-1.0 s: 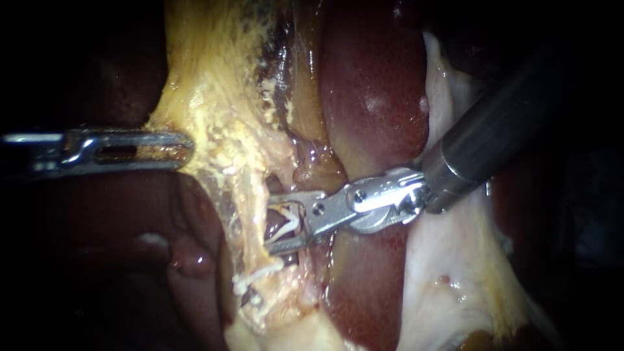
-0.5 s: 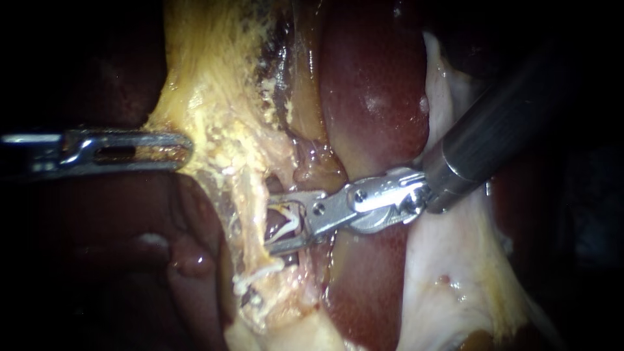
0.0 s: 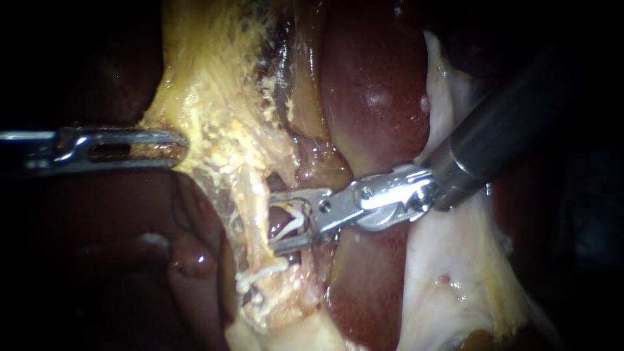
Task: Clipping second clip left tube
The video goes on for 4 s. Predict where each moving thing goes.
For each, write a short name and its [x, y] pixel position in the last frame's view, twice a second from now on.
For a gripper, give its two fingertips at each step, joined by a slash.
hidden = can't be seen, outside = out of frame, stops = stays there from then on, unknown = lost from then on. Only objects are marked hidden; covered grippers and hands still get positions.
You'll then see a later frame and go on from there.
white surgical clip: [285, 221] [318, 210] [312, 222] [290, 241] [280, 251] [269, 257] [263, 265] [261, 272] [256, 271]
right gripper: [261, 198]/[264, 250] [288, 185]/[293, 246] [280, 199]/[284, 259] [261, 218]/[261, 274] [254, 228]/[252, 284] [245, 236]/[241, 292] [240, 246]/[238, 301] [236, 255]/[239, 306] [231, 256]/[233, 302]

